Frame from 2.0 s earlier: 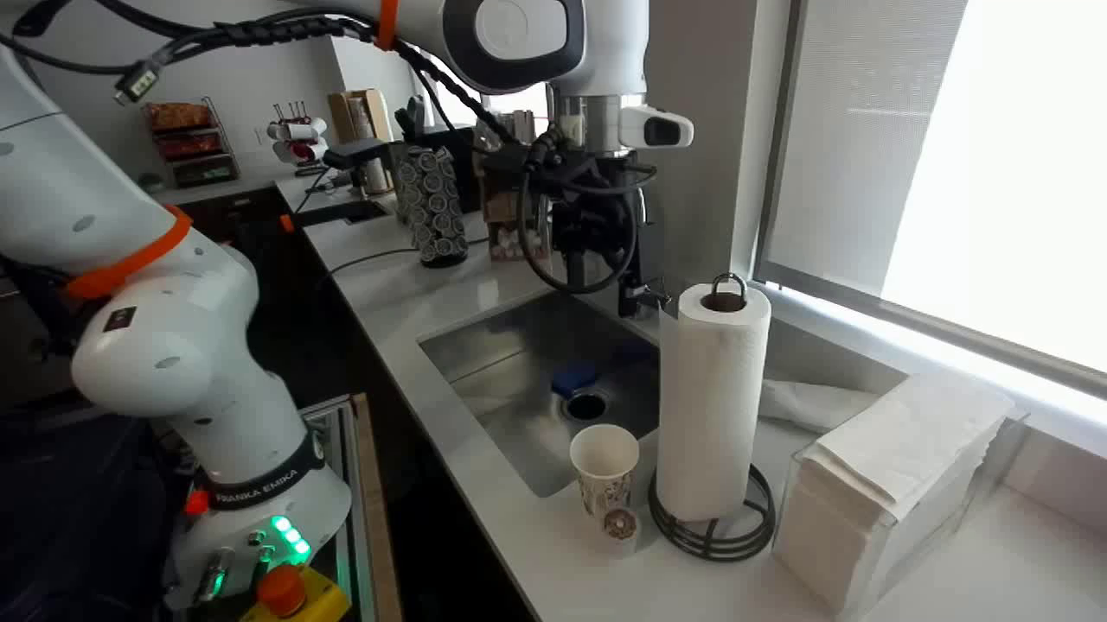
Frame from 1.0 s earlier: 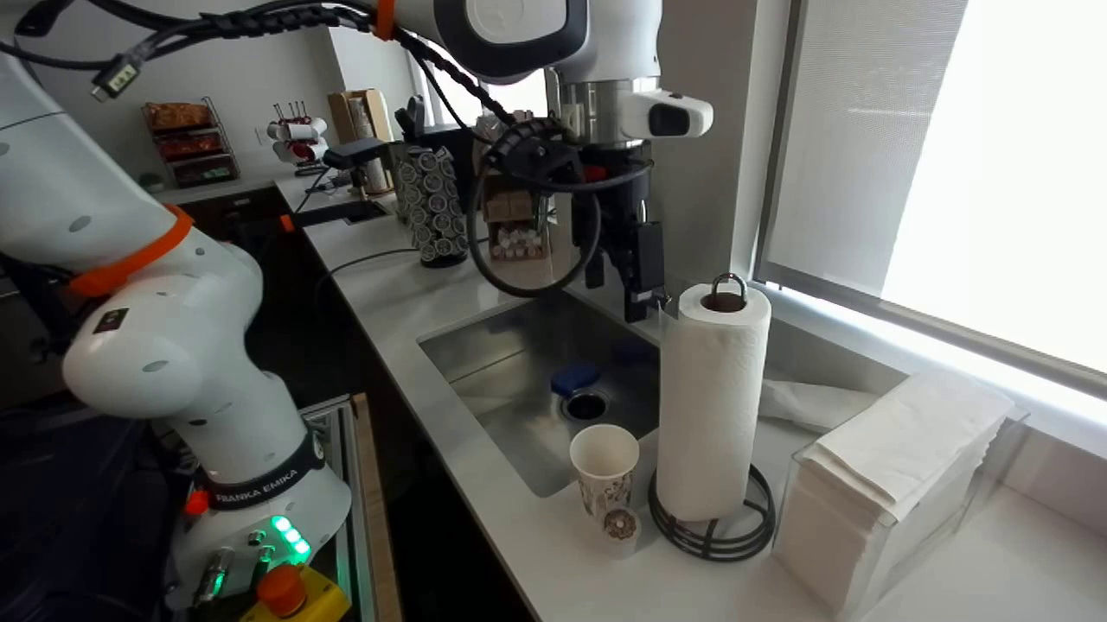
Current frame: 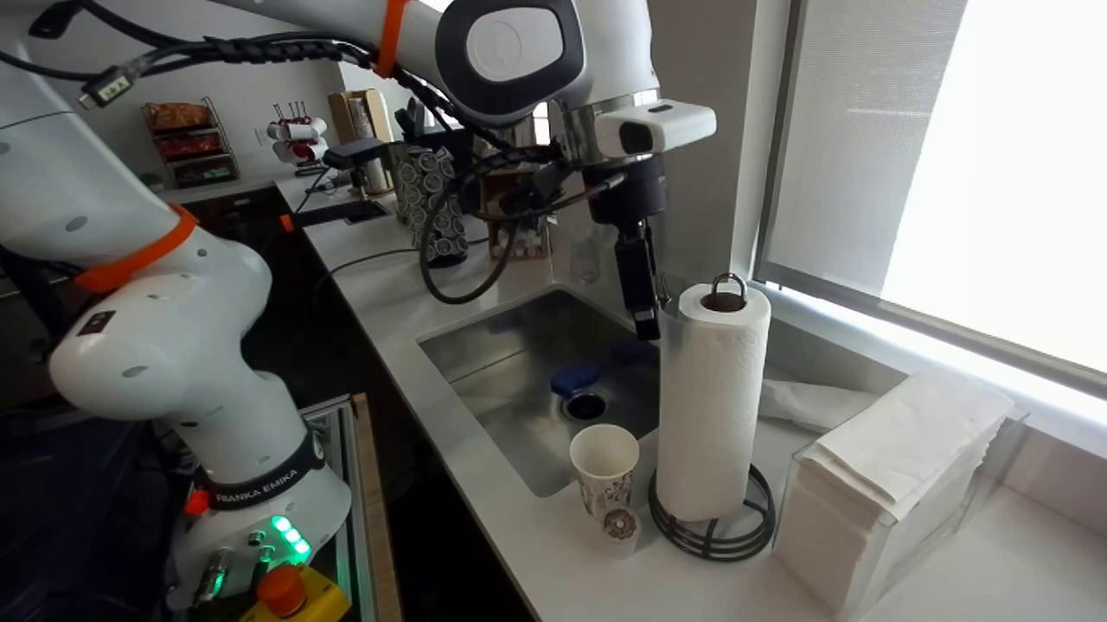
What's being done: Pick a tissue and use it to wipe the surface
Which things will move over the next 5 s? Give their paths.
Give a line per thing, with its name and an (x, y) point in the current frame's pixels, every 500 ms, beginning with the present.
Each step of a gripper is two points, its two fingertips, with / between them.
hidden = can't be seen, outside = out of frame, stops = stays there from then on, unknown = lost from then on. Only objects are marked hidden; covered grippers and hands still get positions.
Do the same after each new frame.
white paper towel sheet: (702, 418) (702, 419) (702, 419) (702, 421) (697, 438) (692, 454) (687, 470) (682, 481) (681, 476) (681, 461) (681, 454)
gripper: (651, 339)/(650, 305) (655, 337)/(654, 302) (664, 349)/(667, 319) (671, 347)/(673, 339) (659, 363)/(659, 362) (645, 389)/(645, 389) (632, 407)/(632, 406) (625, 414)/(625, 413) (627, 406)/(627, 406) (633, 383)/(632, 383) (636, 374)/(636, 373)

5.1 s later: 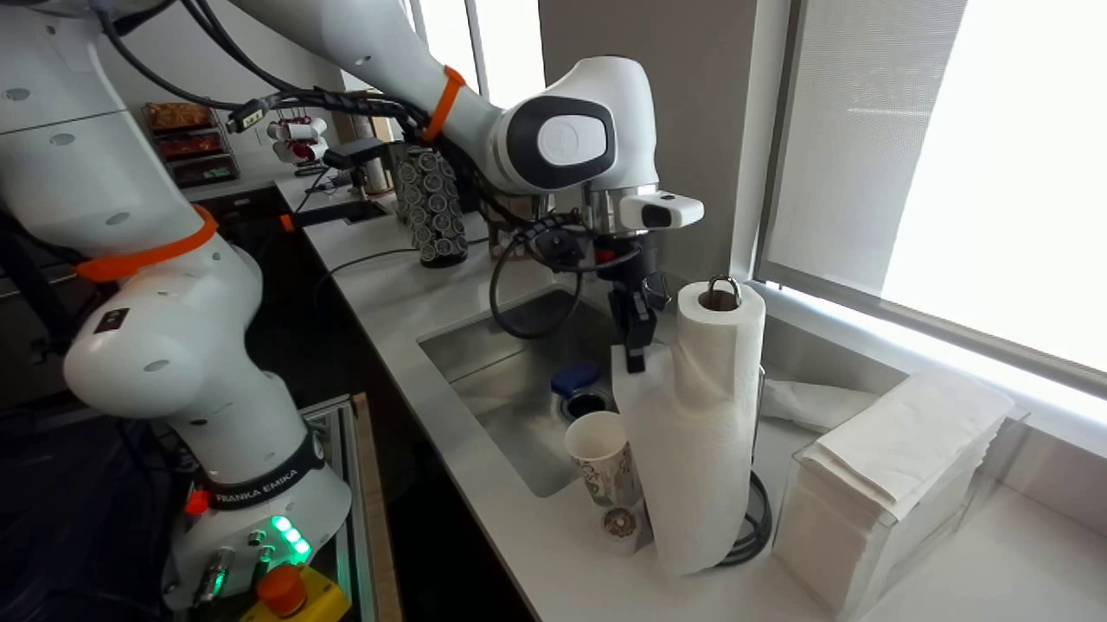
white paper towel sheet: (681, 453) (686, 441) (689, 424) (687, 408) (680, 399) (671, 392) (660, 395) (649, 403) (641, 413) (634, 420) (633, 420)
gripper: (636, 372)/(636, 371) (648, 361)/(647, 361) (658, 339)/(658, 339) (659, 317)/(659, 316) (649, 310)/(648, 310) (638, 306)/(638, 306) (626, 309)/(626, 309) (614, 325)/(614, 325) (604, 353)/(603, 352) (595, 372)/(595, 372) (596, 373)/(596, 373)

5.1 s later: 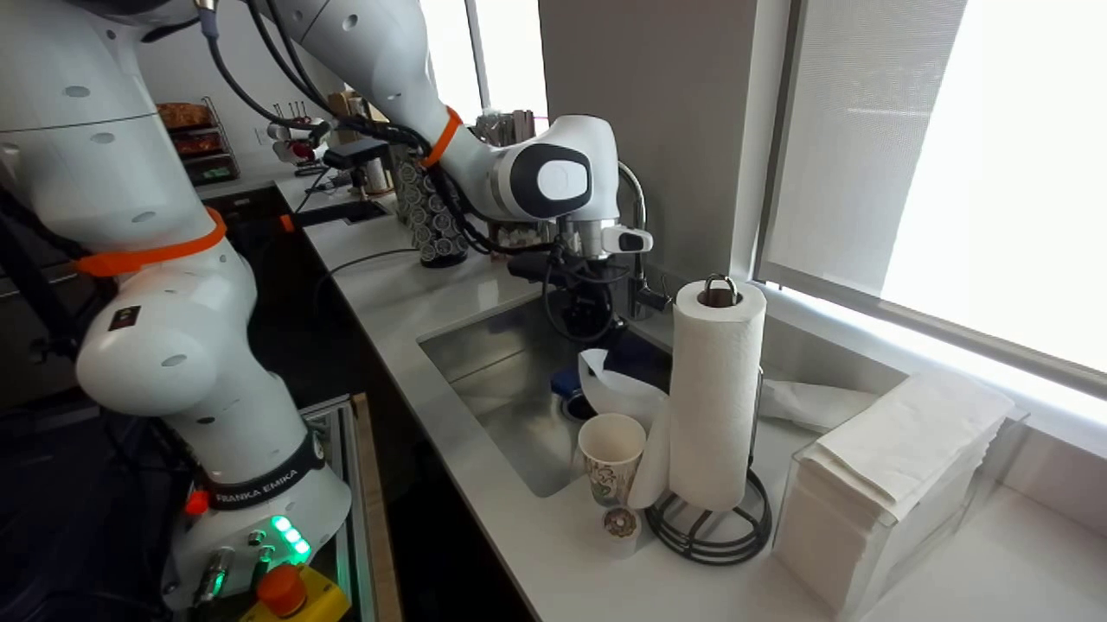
white paper towel sheet: (633, 420) (617, 423) (616, 417) (620, 407) (625, 395) (632, 352) (639, 303) (642, 258) (591, 259) (540, 261) (494, 261)
gripper: (595, 373)/(595, 373) (576, 384)/(575, 384) (570, 391)/(569, 391) (582, 383)/(582, 383) (590, 374)/(589, 374) (600, 348)/(600, 348) (602, 269)/(601, 270) (595, 212)/(594, 212) (530, 230)/(529, 230) (481, 228)/(480, 228) (463, 219)/(462, 219)

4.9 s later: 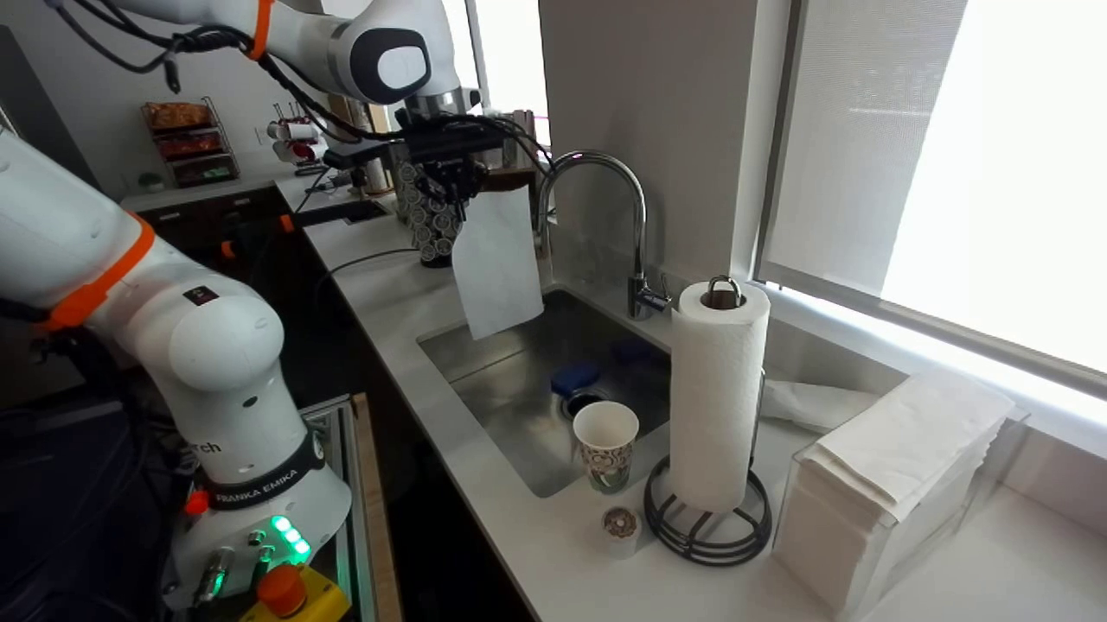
white paper towel sheet: (496, 263) (482, 253) (460, 258) (448, 250) (440, 259) (443, 271) (448, 281) (449, 284) (441, 295) (426, 300) (413, 295)
gripper: (463, 220)/(462, 220) (460, 218)/(460, 219) (435, 217)/(435, 218) (429, 209)/(429, 209) (428, 226)/(428, 226) (438, 241)/(438, 241) (447, 254)/(447, 254) (447, 261)/(447, 261) (438, 281)/(437, 281) (437, 293)/(436, 293) (450, 296)/(438, 298)

